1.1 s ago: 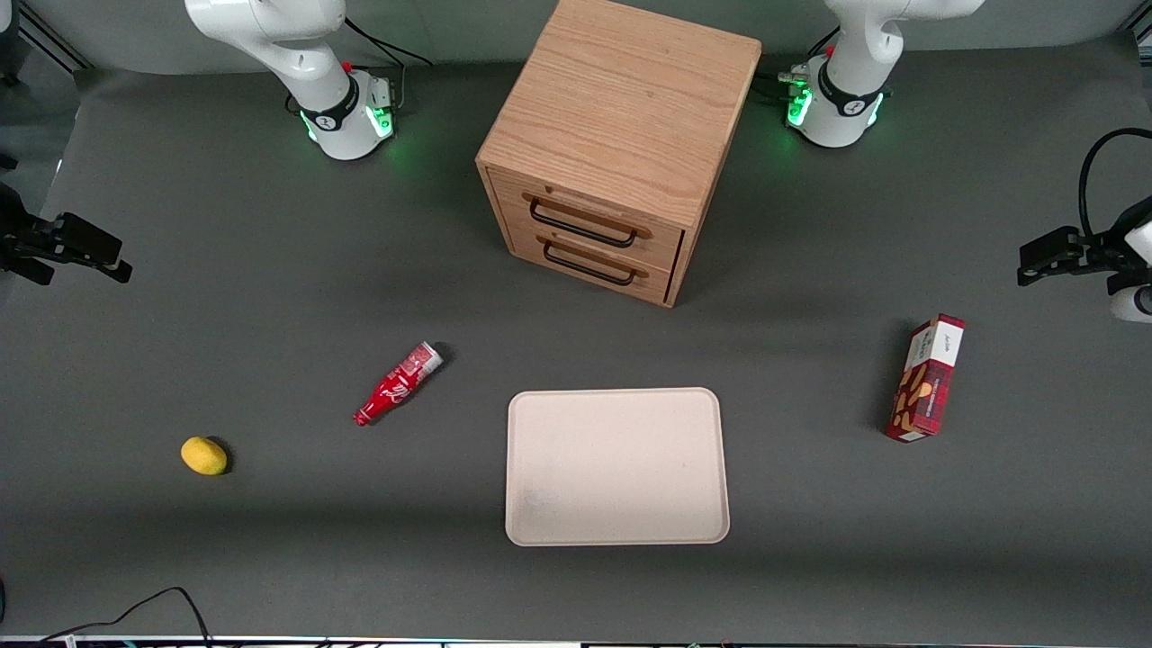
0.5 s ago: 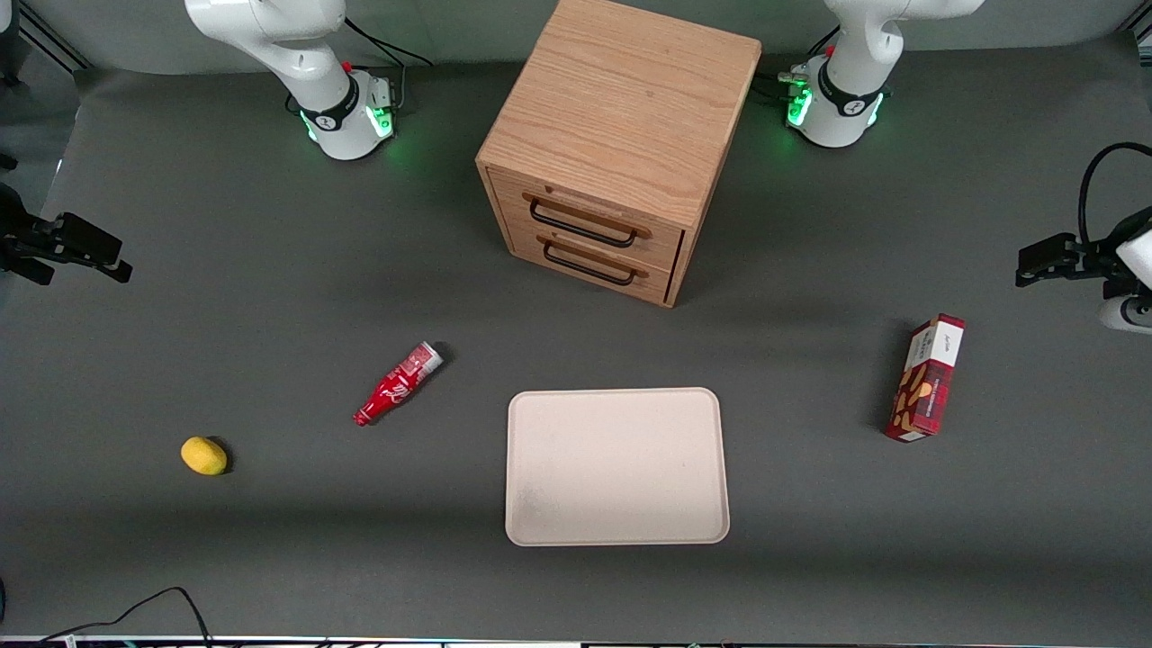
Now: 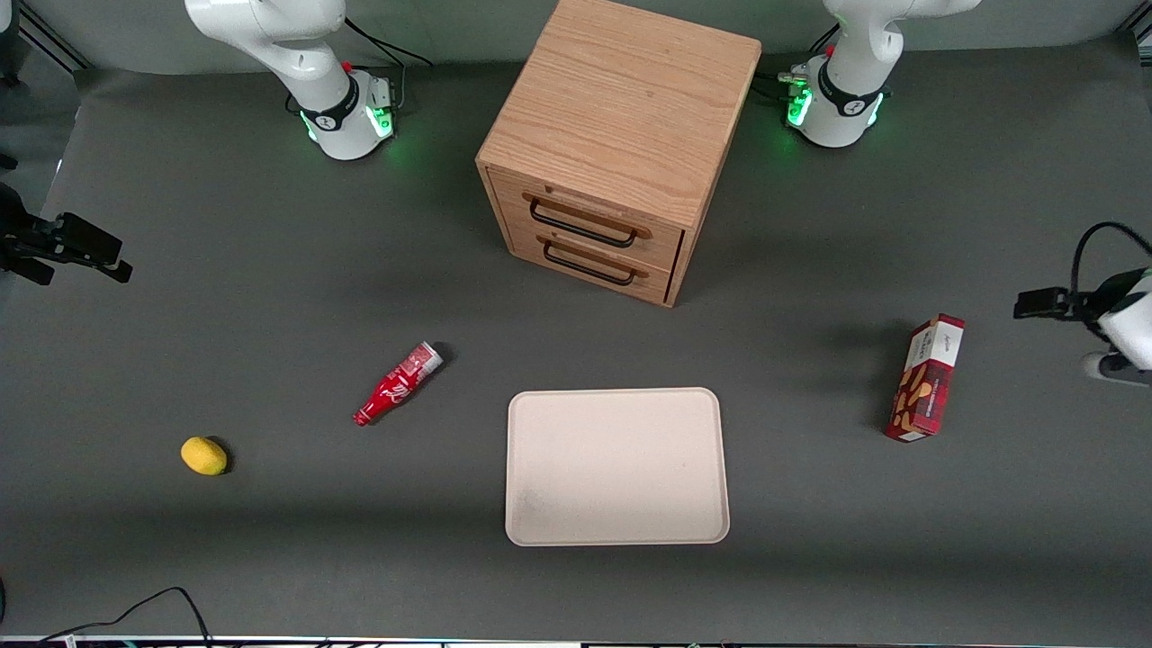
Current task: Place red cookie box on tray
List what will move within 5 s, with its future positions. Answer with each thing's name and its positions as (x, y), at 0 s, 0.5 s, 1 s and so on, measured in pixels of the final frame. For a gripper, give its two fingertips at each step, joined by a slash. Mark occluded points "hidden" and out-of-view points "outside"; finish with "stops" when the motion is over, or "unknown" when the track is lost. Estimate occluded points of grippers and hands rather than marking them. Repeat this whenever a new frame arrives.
red cookie box: (925, 378) (925, 378) (925, 378) (925, 378) (927, 379) (928, 379) (935, 375) (964, 352) (992, 330) (980, 316) (853, 344)
gripper: (1019, 311)/(1087, 321) (960, 347)/(1018, 360) (931, 369)/(986, 384) (916, 374)/(969, 389) (909, 376)/(961, 390) (913, 378)/(954, 389) (920, 382)/(939, 388) (932, 364)/(952, 370) (991, 323)/(1015, 331) (975, 320)/(1001, 327) (832, 350)/(856, 352)

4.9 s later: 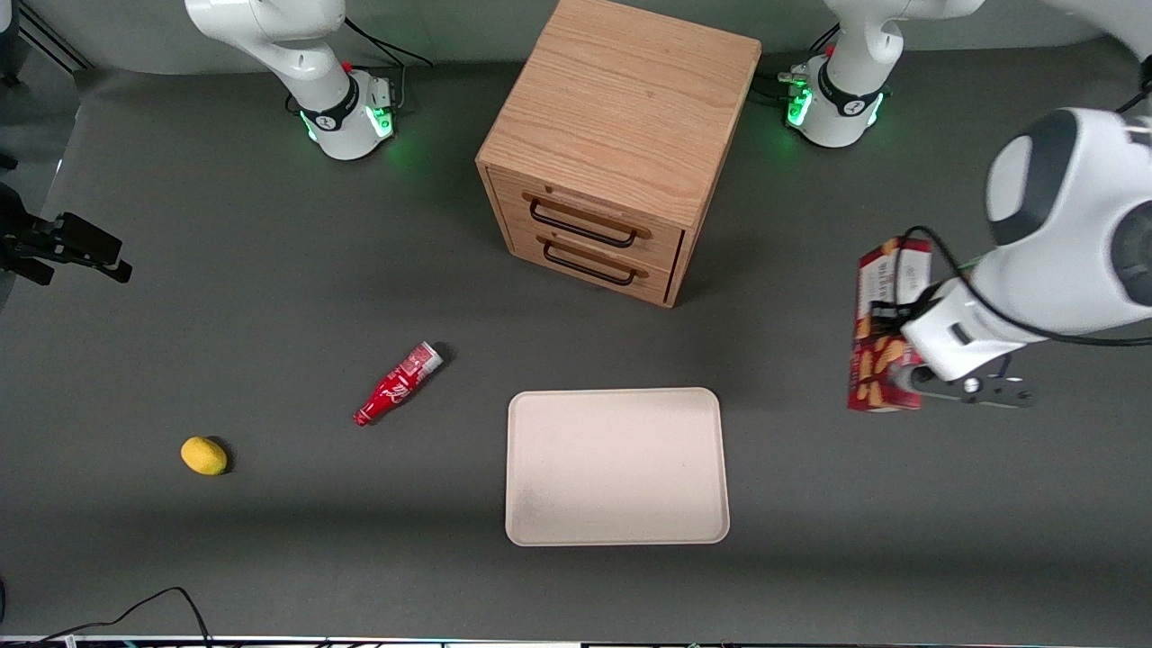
red cookie box: (891, 324) (757, 395) (693, 438) (689, 448) stops
gripper: (873, 333)/(897, 336) (744, 400)/(767, 401) (680, 443)/(700, 442) (679, 454)/(698, 453) (678, 456)/(697, 454) (662, 456)/(714, 452) (663, 451)/(714, 447) (691, 420)/(753, 414) (790, 373)/(860, 373) (919, 309)/(994, 314) (1003, 258)/(1081, 264)

